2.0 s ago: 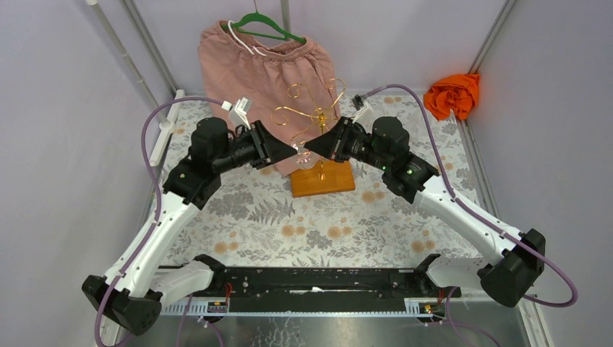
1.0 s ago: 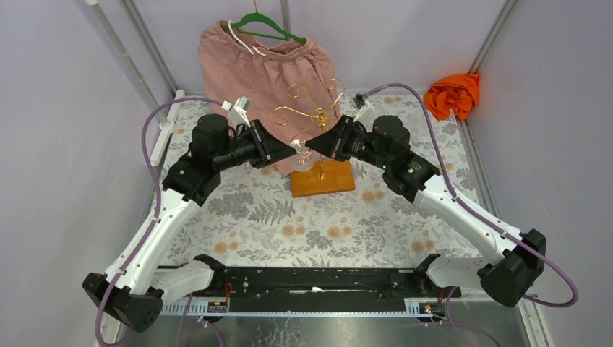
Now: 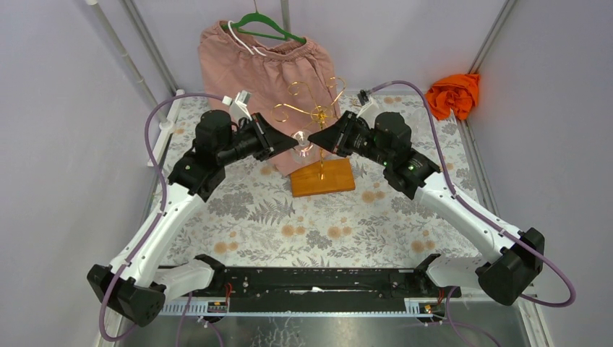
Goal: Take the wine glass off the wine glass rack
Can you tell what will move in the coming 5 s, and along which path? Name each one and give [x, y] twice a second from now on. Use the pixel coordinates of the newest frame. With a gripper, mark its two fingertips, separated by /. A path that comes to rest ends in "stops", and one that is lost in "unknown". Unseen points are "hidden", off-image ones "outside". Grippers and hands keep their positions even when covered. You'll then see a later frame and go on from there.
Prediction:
robot's left gripper: [299, 142]/[299, 141] [300, 136]/[300, 136] [299, 136]/[299, 136] [299, 135]/[299, 135] [301, 140]/[306, 138] [291, 132]/[298, 130] [270, 119]/[279, 118] [271, 124]/[280, 123] stops

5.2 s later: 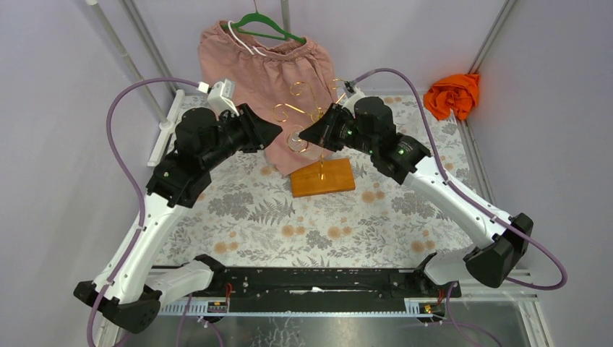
clear wine glass: [300, 144] [308, 141] [312, 142] [318, 152] [326, 154] [332, 158] [335, 162] [337, 174] [329, 188] [315, 171] [315, 140]
robot's left gripper: [277, 128]/[282, 128] [278, 129]/[283, 128] [279, 131]/[284, 130] [283, 132]/[287, 132] [286, 133]/[289, 132] [287, 134]/[291, 133] [288, 134]/[291, 133] [289, 134]/[292, 134] [287, 134]/[291, 133] [284, 131]/[289, 130] [272, 119]/[279, 123]
robot's right gripper: [301, 134]/[302, 134] [311, 131]/[312, 132] [313, 130]/[314, 130] [323, 138]/[323, 139] [330, 138]/[331, 139] [336, 142]/[336, 143] [340, 147]/[340, 148] [343, 163]/[343, 163] [336, 178]/[336, 179] [327, 161]/[327, 161] [332, 134]/[332, 134]

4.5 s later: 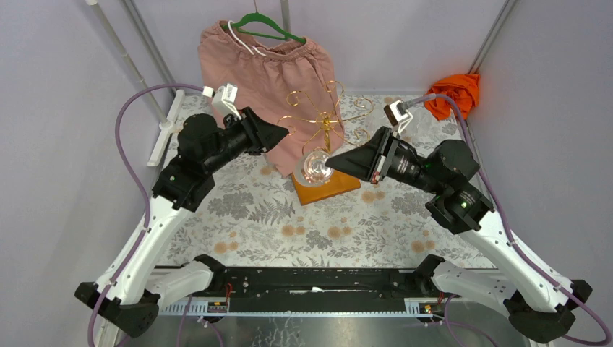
clear wine glass: [314, 169] [315, 137] [313, 128] [292, 124] [286, 128] [278, 134] [270, 142] [267, 147] [258, 133] [236, 103] [215, 96]
robot's left gripper: [284, 131]/[290, 130] [271, 118]/[277, 123] [272, 125]/[269, 131] [272, 135]/[268, 146] [272, 134]/[268, 144] [269, 134]/[265, 145] [259, 148]/[255, 161] [257, 160]/[257, 160] [254, 147]/[254, 147] [234, 117]/[234, 117] [223, 97]/[223, 97]
robot's right gripper: [327, 159]/[327, 159] [332, 133]/[332, 133] [330, 126]/[329, 125] [305, 119]/[305, 119] [303, 123]/[302, 123] [297, 126]/[296, 126] [303, 131]/[302, 131] [301, 131]/[300, 131] [308, 133]/[292, 133] [312, 139]/[302, 136] [345, 132]/[353, 125]

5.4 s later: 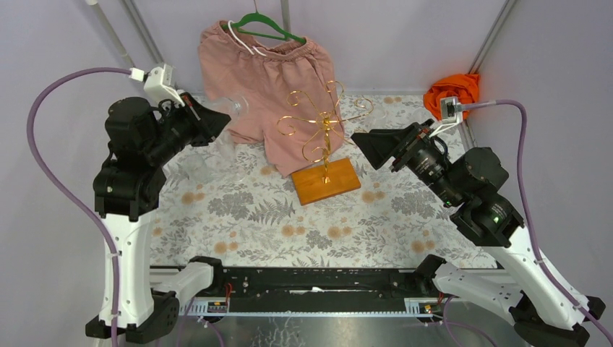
clear wine glass: [218, 114] [230, 147] [251, 172] [258, 189] [260, 197] stops
robot's left gripper: [229, 115]/[229, 115] [247, 148]/[247, 148] [262, 177]/[262, 177] [266, 193]/[266, 193] [270, 202]/[270, 202] [272, 204]/[272, 204] [272, 205]/[272, 205] [268, 204]/[272, 205] [266, 176]/[271, 176] [234, 142]/[238, 142] [216, 148]/[223, 148]
robot's right gripper: [354, 132]/[372, 129] [356, 132]/[376, 130] [361, 131]/[384, 130] [363, 131]/[386, 131] [365, 132]/[389, 131] [367, 133]/[391, 133] [367, 134]/[391, 134] [366, 134]/[390, 134] [364, 135]/[389, 134] [371, 134]/[398, 135] [376, 138]/[405, 141]

